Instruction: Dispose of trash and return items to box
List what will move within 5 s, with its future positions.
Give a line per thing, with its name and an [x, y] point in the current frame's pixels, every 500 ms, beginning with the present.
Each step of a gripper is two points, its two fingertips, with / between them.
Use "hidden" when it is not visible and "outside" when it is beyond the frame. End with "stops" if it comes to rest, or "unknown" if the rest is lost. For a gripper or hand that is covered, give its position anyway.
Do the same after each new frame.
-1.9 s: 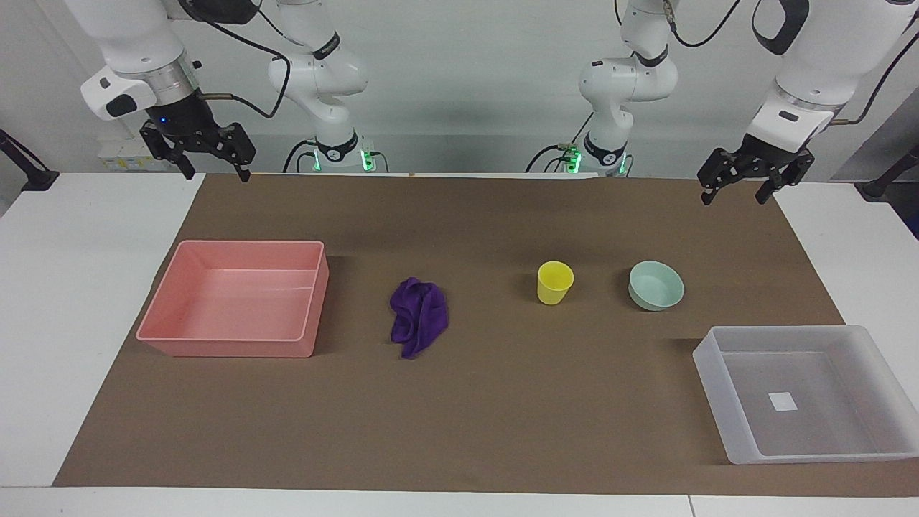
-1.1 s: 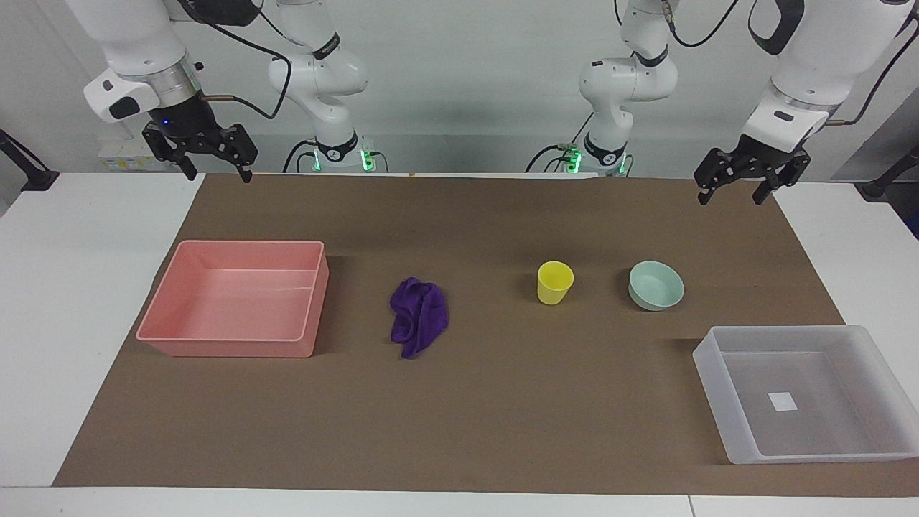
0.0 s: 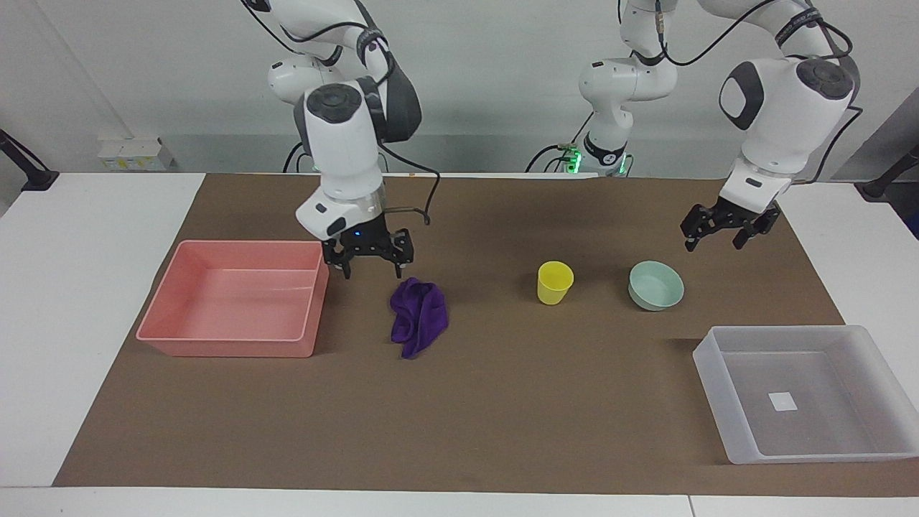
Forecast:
purple cloth: [418, 316] [418, 316] [418, 316] [411, 316] [381, 294] [309, 280] [250, 280] [233, 287] [260, 306] stops
mint green bowl: [656, 286] [656, 286] [656, 286] [656, 285] [691, 282] [748, 307] [786, 344] [788, 372] [781, 395] stops
robot's left gripper: [680, 259]/[723, 257] [656, 278]/[694, 275] [650, 286]/[684, 284] [668, 289]/[671, 289] [711, 274]/[712, 274] [774, 303]/[776, 303] [819, 357]/[821, 357] [808, 385]/[809, 385] [801, 390]/[813, 388] [795, 372]/[840, 367] [702, 306]/[749, 307]
robot's right gripper: [375, 296]/[420, 294] [391, 319]/[431, 315] [397, 321]/[431, 315] [412, 314]/[416, 313] [393, 290]/[395, 290] [311, 268]/[314, 268] [238, 279]/[241, 279] [249, 292]/[252, 292] [251, 301]/[262, 301] [238, 289]/[280, 291] [225, 253]/[270, 256]

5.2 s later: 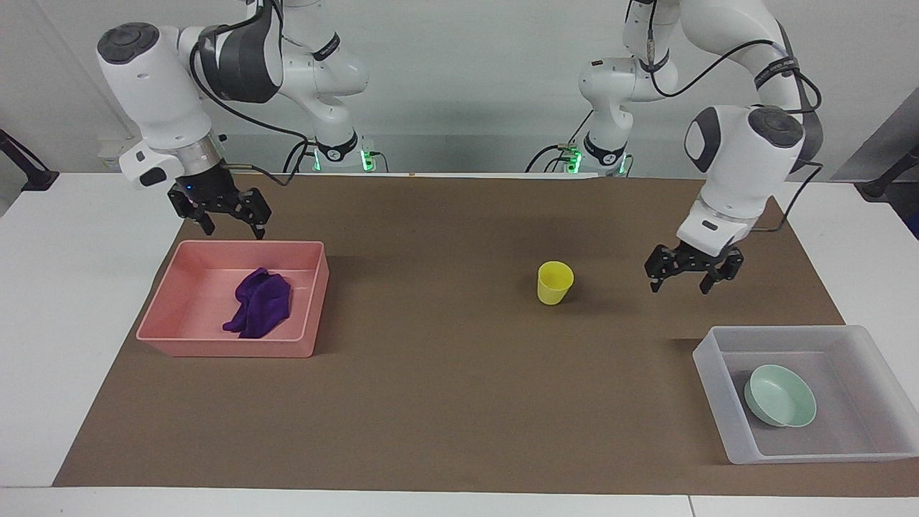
yellow cup: [554, 283] [554, 283] [554, 283] [554, 283] [564, 284] [636, 292] [749, 327] [789, 359] [786, 378] [779, 379] [778, 381]
robot's left gripper: [660, 291]/[705, 292] [582, 284]/[625, 287] [559, 283]/[599, 288] [558, 288]/[579, 290] [581, 290]/[582, 290] [696, 298]/[698, 298] [792, 327]/[794, 326] [811, 367]/[813, 366] [806, 376]/[808, 376] [792, 379]/[802, 378] [785, 333]/[832, 332]
robot's right gripper: [214, 234]/[261, 237] [192, 185]/[243, 189] stops

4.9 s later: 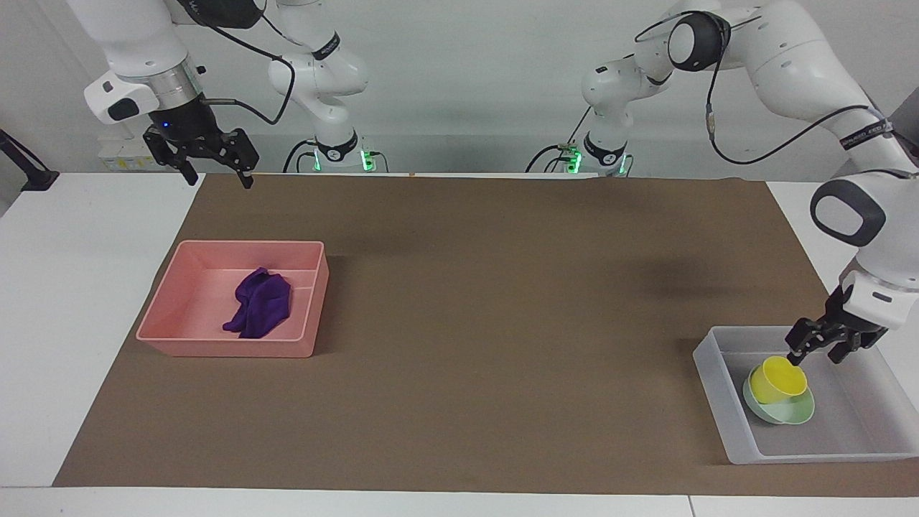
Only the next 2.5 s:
robot's left gripper: [793, 346]/[837, 344] [698, 266]/[747, 268] [680, 216]/[730, 218] [698, 202]/[752, 204] stops

